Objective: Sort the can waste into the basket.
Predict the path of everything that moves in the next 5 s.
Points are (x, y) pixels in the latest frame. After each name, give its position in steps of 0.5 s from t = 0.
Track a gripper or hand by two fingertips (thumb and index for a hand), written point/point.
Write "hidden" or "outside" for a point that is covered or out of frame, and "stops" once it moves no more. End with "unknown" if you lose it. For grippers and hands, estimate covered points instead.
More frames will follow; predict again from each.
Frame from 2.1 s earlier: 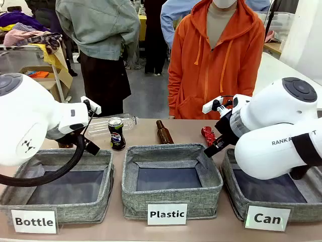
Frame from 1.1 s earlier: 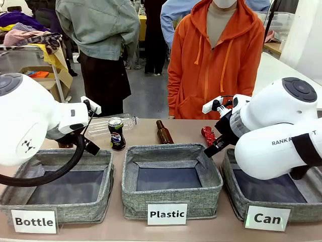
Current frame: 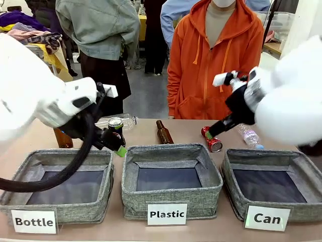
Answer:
small water bottle with pink label: (250, 136) (250, 136) (250, 136) (250, 136) (250, 136) (250, 136) (247, 134) (229, 130) (210, 148) (192, 166) (186, 173)
hand on the right: outside outside outside outside (217, 116)/(220, 119) (231, 108)/(234, 111) (232, 128)/(242, 130) (222, 117)/(229, 116) (212, 106)/(216, 107) (203, 95)/(203, 97) outside
robot's left gripper: (122, 154)/(103, 146) (36, 116)/(39, 128) outside outside outside outside (53, 127)/(56, 127) (86, 137)/(86, 126) (88, 137)/(88, 126) (101, 133)/(98, 119) (107, 138)/(102, 125)
robot's right gripper: (226, 128)/(207, 137) (272, 119)/(257, 102) outside outside outside stops

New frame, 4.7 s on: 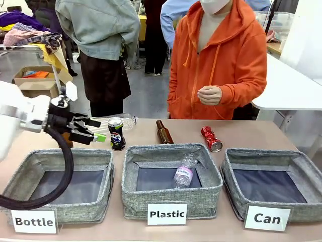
black Pepsi can: (117, 134) (117, 134) (117, 134) (117, 134) (117, 134) (116, 133) (115, 129) (113, 126) hidden hidden hidden
dark brown glass bottle: (165, 136) (165, 136) (165, 136) (165, 136) (165, 136) (166, 133) (170, 125) (175, 117) (149, 122) (110, 141) (82, 168)
hand on the left: outside (164, 120)/(162, 124) (164, 120)/(161, 124) (165, 119)/(161, 123) (172, 113)/(168, 116) (178, 108)/(173, 113) (180, 111)/(171, 115) (182, 113)/(170, 116) (161, 117)/(145, 119) (125, 131)/(106, 132) (102, 148)/(80, 152)
robot's left gripper: (105, 139)/(101, 124) (107, 139)/(102, 126) (113, 136)/(105, 124) (118, 136)/(110, 124) (123, 135)/(114, 123) (124, 131)/(123, 128) (126, 125)/(125, 124) (125, 121)/(123, 119) (88, 122)/(90, 120) outside outside

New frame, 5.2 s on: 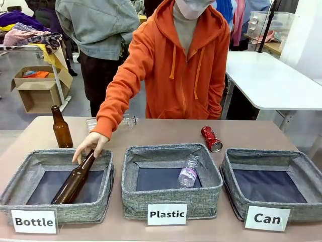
black Pepsi can: hidden hidden hidden (119, 114) (189, 137) (260, 159) (272, 161) (272, 160) (253, 181) (259, 182) (259, 183)
dark brown glass bottle: (74, 181) (80, 181) stops
amber glass bottle: (61, 129) (61, 129) (61, 129) (61, 129) (61, 129) (61, 129) (61, 129) (61, 129) (61, 129) (61, 129) (57, 115)
hand on the left: (96, 156)/(73, 162) (140, 106)/(133, 110) (165, 113)/(162, 117) (165, 117)/(163, 121) (164, 117)/(162, 121) (164, 117)/(160, 121) (157, 108)/(153, 112) outside (66, 115)/(48, 114) (69, 131)/(53, 133) (68, 124)/(52, 121)
robot's left gripper: outside outside (17, 88)/(21, 86) (164, 124)/(165, 122) (267, 178)/(267, 175) (298, 173)/(298, 170) (293, 166)/(293, 162) (290, 168)/(290, 157) (286, 173)/(285, 150) (280, 165)/(277, 142) (236, 129)/(227, 115)

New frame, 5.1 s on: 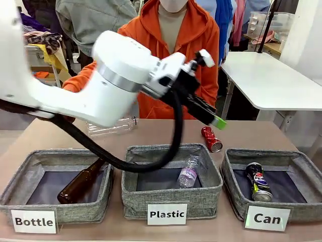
amber glass bottle: (56, 112) (53, 152) (56, 178) (64, 181) stops
large clear plastic bottle: (111, 125) (111, 125) (111, 125) (111, 125) (111, 125) (111, 125) (111, 125) (111, 125) (111, 125) (112, 124) (115, 116)
hand on the left: (68, 121)/(52, 117) (69, 151)/(44, 151) (75, 149)/(52, 151) (100, 115)/(91, 117) (140, 112)/(135, 115) (161, 118)/(157, 121) (160, 118)/(156, 121) (154, 116)/(150, 118) (133, 108)/(126, 108) (130, 117)/(109, 114) (132, 109)/(112, 109)
robot's left gripper: (224, 126)/(216, 112) (203, 116)/(199, 105) (202, 119)/(198, 107) (189, 119)/(185, 111) (104, 100)/(106, 109) (42, 90)/(45, 114) (29, 105)/(32, 130) (34, 106)/(37, 130) stops
robot's right gripper: outside outside outside outside outside (262, 141)/(262, 106) (250, 135)/(255, 104) (250, 138)/(254, 107) (250, 138)/(254, 107) (249, 139)/(252, 108) (236, 130)/(225, 109)

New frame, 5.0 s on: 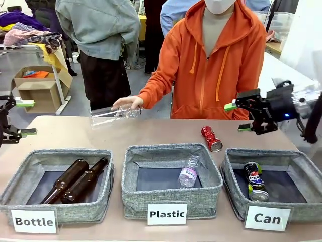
small water bottle with pink label: (189, 173) (189, 173) (189, 173) (189, 173) (191, 174) (195, 176) stops
large clear plastic bottle: (115, 116) (135, 139) (157, 169) (158, 167) (160, 170) (164, 174) stops
hand on the left: (132, 109)/(112, 109) (153, 125)/(130, 128) (175, 148)/(151, 154) (171, 123)/(162, 131) (173, 115)/(169, 123) (176, 113)/(173, 120) (158, 118)/(155, 120) (157, 117)/(155, 121) (158, 118)/(156, 122) (161, 119)/(159, 122) (164, 119)/(162, 123)
robot's left gripper: (34, 106)/(37, 130) (34, 106)/(37, 130) (28, 103)/(32, 128) stops
robot's right gripper: (236, 130)/(225, 109) (247, 113)/(226, 102) (241, 126)/(221, 116) (270, 124)/(254, 110) (277, 125)/(262, 110) (232, 127)/(214, 121) (265, 123)/(247, 113) (256, 128)/(239, 119) (225, 134)/(206, 133) (225, 136)/(207, 138) (221, 141)/(203, 143)

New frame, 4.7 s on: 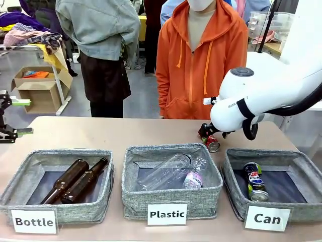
black Pepsi can: (256, 182) (256, 182) (256, 182) (256, 182) (256, 182) (256, 182) (256, 182) (256, 182) (251, 182) stops
crushed red can: (209, 140) (209, 140) (213, 139) (213, 133) (214, 112) (278, 137) (300, 139) (289, 136) (290, 165) (289, 182) (285, 181)
robot's right gripper: (223, 138)/(204, 141) (218, 142)/(206, 144) (218, 143)/(208, 144) (214, 140)/(209, 140) (212, 115)/(208, 115) (272, 143)/(273, 145) (293, 145)/(295, 148) (284, 137)/(286, 144) (282, 141)/(285, 147) (273, 128)/(278, 130) (260, 112)/(264, 87)

